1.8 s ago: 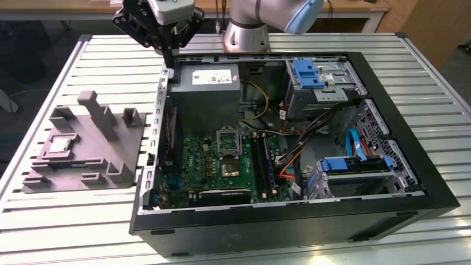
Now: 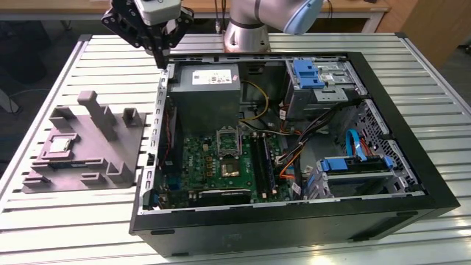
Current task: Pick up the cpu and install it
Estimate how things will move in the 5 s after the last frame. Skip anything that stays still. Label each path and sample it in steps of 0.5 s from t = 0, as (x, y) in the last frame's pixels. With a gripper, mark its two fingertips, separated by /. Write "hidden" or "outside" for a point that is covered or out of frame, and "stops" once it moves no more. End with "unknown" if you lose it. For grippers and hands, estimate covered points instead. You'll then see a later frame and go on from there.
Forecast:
gripper: (165, 69)/(165, 69) (163, 69)/(163, 69) (162, 69)/(161, 69) (161, 69)/(161, 69) (161, 69)/(160, 69) (160, 69)/(160, 69) (160, 69)/(159, 69) (159, 69)/(159, 69) (156, 70)/(156, 70) (154, 70)/(153, 70) (152, 70)/(151, 70)

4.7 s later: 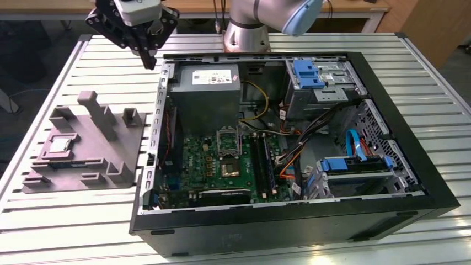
gripper: (153, 70)/(152, 70) (151, 70)/(150, 70) (146, 70)/(146, 70) (139, 71)/(138, 71) (130, 72)/(130, 72) (126, 72)/(126, 72) (126, 72)/(125, 72) (125, 72)/(124, 72) (122, 72)/(122, 72) (120, 72)/(119, 72) (118, 73)/(118, 73)

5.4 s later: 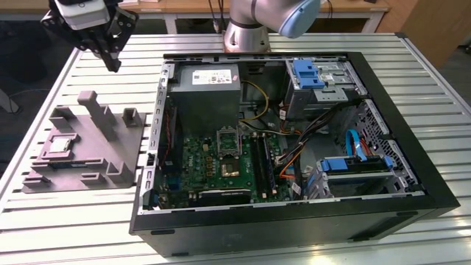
gripper: (117, 73)/(117, 73) (116, 73)/(116, 73) (114, 73)/(113, 73) (111, 73)/(111, 73) (111, 73)/(111, 73) (110, 73)/(110, 73) stops

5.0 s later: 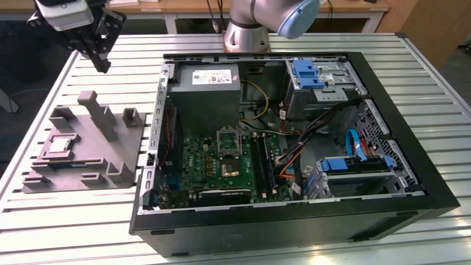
gripper: (106, 74)/(106, 74) (106, 74)/(105, 74) (105, 74)/(105, 74) (104, 74)/(104, 74) (104, 74)/(104, 74) (103, 74)/(103, 74) (102, 74)/(102, 74) (102, 74)/(101, 74) (98, 75)/(98, 75) (92, 75)/(91, 75) (88, 75)/(87, 75)

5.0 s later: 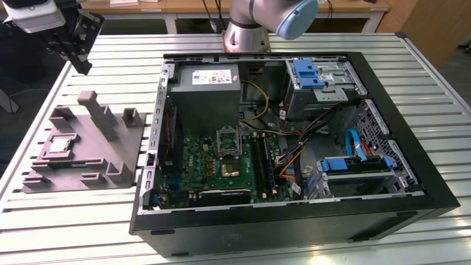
gripper: (88, 75)/(87, 75) (85, 76)/(85, 76) (82, 76)/(82, 76) (82, 76)/(81, 76) (82, 76)/(81, 76) (78, 76)/(78, 76) (72, 76)/(72, 76) (66, 77)/(66, 77) (61, 77)/(61, 77) (58, 77)/(57, 77) (55, 77)/(55, 77)

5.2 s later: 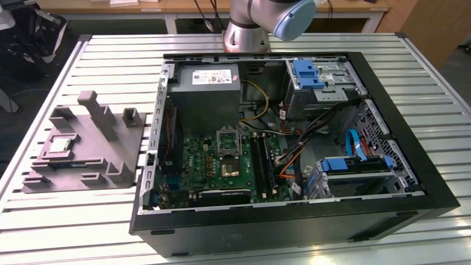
gripper: (55, 77)/(55, 77) (55, 78)/(54, 78) (54, 78)/(54, 78) (54, 78)/(54, 78) (53, 78)/(53, 78) (53, 78)/(52, 78) (52, 78)/(52, 78) (52, 78)/(51, 78) (50, 78)/(50, 78) (45, 79)/(45, 79) (36, 80)/(36, 80)

